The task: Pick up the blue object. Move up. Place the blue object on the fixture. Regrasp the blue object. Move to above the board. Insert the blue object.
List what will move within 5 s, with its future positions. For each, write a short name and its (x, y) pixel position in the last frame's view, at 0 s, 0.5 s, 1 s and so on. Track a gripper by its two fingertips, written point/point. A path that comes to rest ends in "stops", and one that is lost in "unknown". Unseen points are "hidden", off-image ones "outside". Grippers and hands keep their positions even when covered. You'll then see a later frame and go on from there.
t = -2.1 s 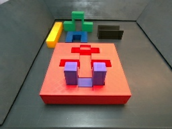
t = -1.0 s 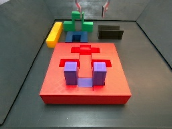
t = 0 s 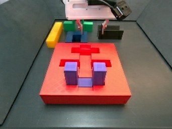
blue U-shaped block: (77, 39) (77, 39) (77, 39) (77, 39) (77, 39) (77, 39) (77, 39) (76, 38) (76, 35) (76, 30) (80, 22)
gripper: (101, 33)/(83, 34) (99, 35)/(81, 36) (96, 39)/(78, 39) (95, 42)/(77, 42) (94, 43)/(77, 43) (94, 44)/(76, 43) (88, 44)/(80, 44) (88, 44)/(80, 44) (87, 43)/(79, 43) (87, 35)/(79, 34) (91, 28)/(82, 28)

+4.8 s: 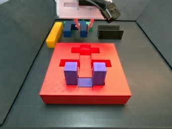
blue U-shaped block: (76, 27) (87, 13) (97, 3) (101, 1) (106, 2) (109, 2) (113, 7) (117, 13) (116, 18) (115, 22) (114, 26)
gripper: (88, 33)/(79, 32) (98, 18)/(89, 17) (111, 5)/(101, 5) (117, 0)/outside outside outside (129, 1)/(119, 1) (131, 6)/(122, 7) (132, 14)/(123, 15) (130, 18)/(122, 18) (127, 22)/(119, 22)

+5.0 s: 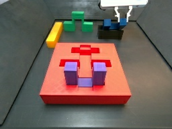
gripper: (127, 22)/(119, 22) (131, 23)/(113, 24) (140, 15)/(121, 16) (143, 15)/(123, 13) (143, 23)/(123, 20) (146, 17)/(125, 15) (144, 13)/(124, 11) (143, 11)/(123, 10) (139, 18)/(120, 18) (136, 22)/(117, 22) (132, 26)/(115, 26)

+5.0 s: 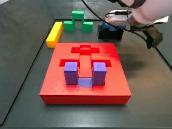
blue U-shaped block: (113, 28) (114, 27) (114, 28) (114, 27) hidden hidden hidden hidden hidden hidden (83, 1)
gripper: (132, 26)/(115, 26) (126, 26)/(119, 26) (128, 27)/(120, 27) (127, 27)/(119, 27) (130, 22)/(122, 22) outside outside outside outside outside outside

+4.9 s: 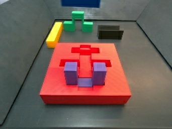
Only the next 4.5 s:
blue U-shaped block: (80, 1) (92, 1) (91, 14) (91, 25) (88, 33) (85, 38) (85, 39) stops
gripper: outside outside outside (109, 14)/(96, 15) (106, 23)/(94, 24) (101, 28)/(89, 29) (104, 31)/(92, 32) (104, 29)/(93, 30) (102, 31)/(90, 32) (101, 30)/(90, 31)

